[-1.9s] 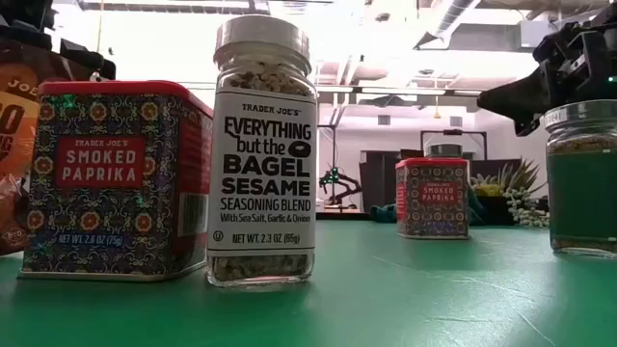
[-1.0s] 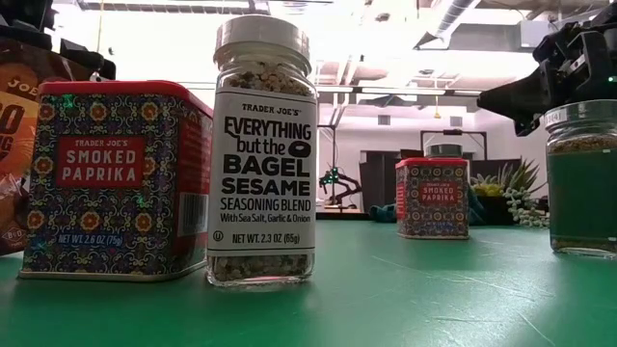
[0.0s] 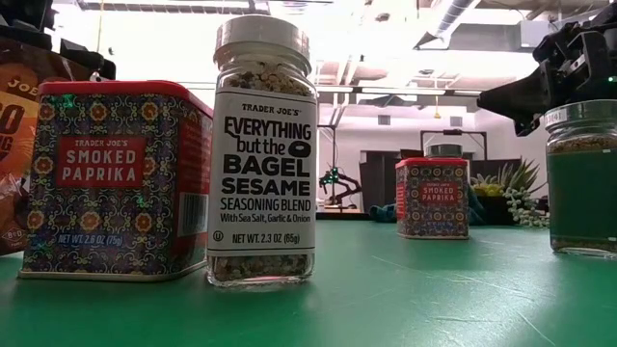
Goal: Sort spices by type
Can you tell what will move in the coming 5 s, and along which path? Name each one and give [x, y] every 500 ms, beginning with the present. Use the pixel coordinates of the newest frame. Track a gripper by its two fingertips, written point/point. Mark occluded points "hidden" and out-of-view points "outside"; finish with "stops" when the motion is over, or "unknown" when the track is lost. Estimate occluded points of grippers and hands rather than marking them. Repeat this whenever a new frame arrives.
robot's left gripper: [92, 77]/[49, 64] [96, 65]/[55, 51] [120, 59]/[90, 37] [135, 63]/[114, 40] [137, 27]/[116, 2] [158, 62]/[155, 46] [158, 62]/[157, 48] [156, 55]/[155, 41] [156, 61]/[155, 49] [155, 72]/[155, 59] [154, 78]/[154, 65]
robot's right gripper: [481, 97]/[478, 101] [481, 97]/[478, 101] [481, 97]/[478, 101] [482, 73]/[479, 81] [482, 70]/[479, 78] [439, 90]/[439, 95] [423, 136]/[422, 138] [434, 174]/[427, 173] [418, 162]/[417, 162] [333, 113]/[333, 113] [284, 143]/[284, 142]

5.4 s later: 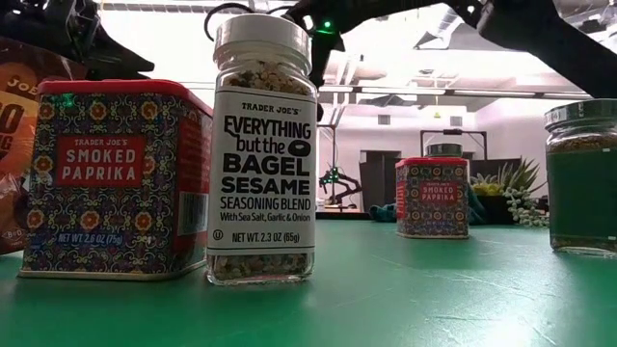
smoked paprika tin: [433, 198] [433, 198] [433, 198] [433, 198] [433, 198] [433, 198] [433, 198] [409, 174] [360, 131] [316, 96] [293, 78]
robot's left gripper: [154, 81]/[153, 68] [154, 55]/[149, 39] [167, 49]/[157, 36] [162, 24]/[149, 9] [160, 39]/[152, 23] [163, 43]/[157, 28] [161, 51]/[154, 38] [160, 52]/[154, 39] [161, 59]/[155, 53] [196, 70]/[197, 63] [242, 85]/[246, 79]
robot's right gripper: [273, 164]/[273, 163] [284, 139]/[282, 139] [320, 56]/[319, 69] [343, 92]/[338, 102] [404, 147]/[395, 149] [413, 156]/[397, 163] [413, 176]/[398, 179] [409, 204]/[396, 203] [334, 125]/[334, 129] [294, 100]/[295, 103] [280, 86]/[280, 89]

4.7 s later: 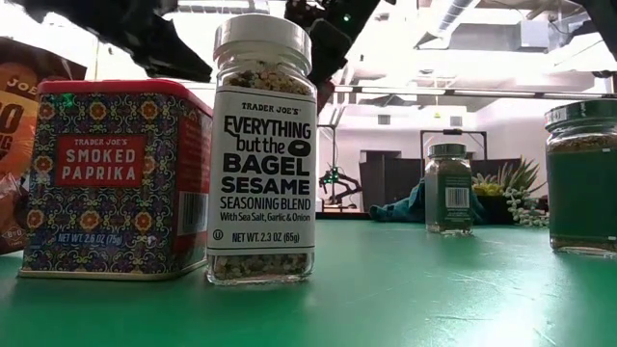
smoked paprika tin: [302, 85] [287, 73] hidden hidden hidden hidden hidden hidden hidden hidden hidden
robot's left gripper: [214, 77]/[215, 71] [256, 84]/[261, 75] [261, 91]/[267, 84] [262, 91]/[265, 85] [246, 101]/[249, 94] [229, 74]/[229, 63] [233, 60]/[231, 50] [233, 52]/[231, 39] [234, 31]/[234, 17] [242, 32]/[242, 27] [248, 35]/[249, 30]
robot's right gripper: [290, 96]/[291, 99] [276, 82]/[277, 85] [270, 74]/[270, 76] [270, 59]/[270, 64] [307, 60]/[305, 68] [266, 49]/[269, 58] [254, 31]/[257, 42] [254, 34]/[257, 42] stops

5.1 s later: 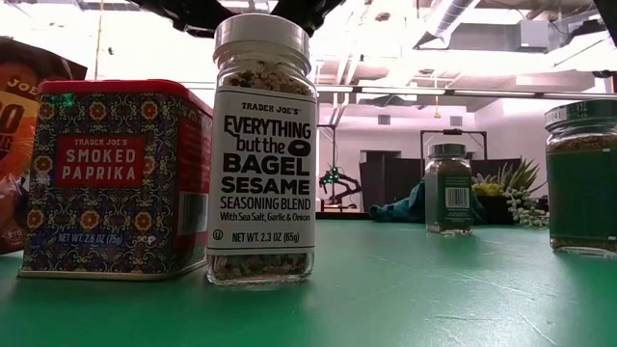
smoked paprika tin: hidden [236, 65] [191, 108] hidden hidden hidden hidden hidden hidden hidden hidden
robot's left gripper: [248, 36]/[249, 31] [235, 47]/[234, 40] [193, 95]/[193, 92] [195, 103]/[202, 101] [196, 120]/[203, 116] [188, 144]/[192, 140] [185, 150]/[188, 153] [180, 157]/[184, 160] [189, 157]/[195, 159] [188, 173]/[194, 174] [190, 170]/[198, 172]
robot's right gripper: [255, 37]/[258, 44] [260, 27]/[265, 40] [284, 55]/[288, 67] [277, 59]/[284, 70] [289, 63]/[295, 74] [288, 76]/[294, 87] [275, 58]/[280, 72] [270, 49]/[275, 64] stops

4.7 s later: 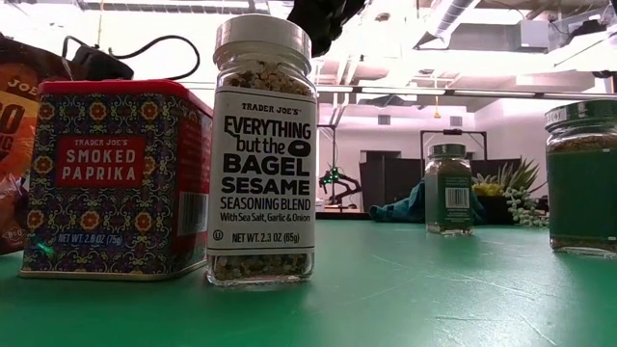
robot's left gripper: [188, 173]/[195, 175] [193, 169]/[200, 172] [203, 169]/[204, 173] [206, 161]/[206, 164] [201, 163]/[202, 166] [179, 165]/[179, 170] [175, 162]/[176, 170] [195, 118]/[197, 117] [183, 87]/[174, 77] [182, 89]/[175, 84] [181, 90]/[174, 85]
robot's right gripper: [268, 48]/[273, 62] [271, 50]/[276, 65] [269, 48]/[275, 64] [267, 41]/[271, 58] [266, 39]/[270, 56] [267, 39]/[270, 56] [266, 39]/[270, 55] [289, 49]/[291, 64] [372, 109]/[366, 119] [429, 142]/[419, 148] [438, 178]/[428, 180]

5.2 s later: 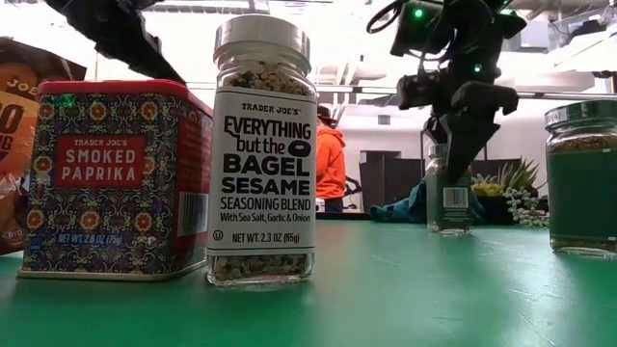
green-label glass spice jar: [448, 189] [387, 116] hidden hidden hidden hidden hidden hidden hidden hidden hidden
robot's left gripper: [187, 85]/[182, 79] [238, 86]/[238, 84] [227, 74]/[228, 74] [207, 72]/[212, 72] [201, 85]/[206, 84] [202, 83]/[207, 82] [209, 94]/[215, 94] stops
robot's right gripper: [443, 185]/[435, 186] [379, 109]/[378, 113] [320, 73]/[325, 75] [272, 108]/[278, 108] [255, 137]/[262, 137] [263, 152]/[270, 154] [261, 150]/[268, 152] [259, 169]/[266, 170] stops

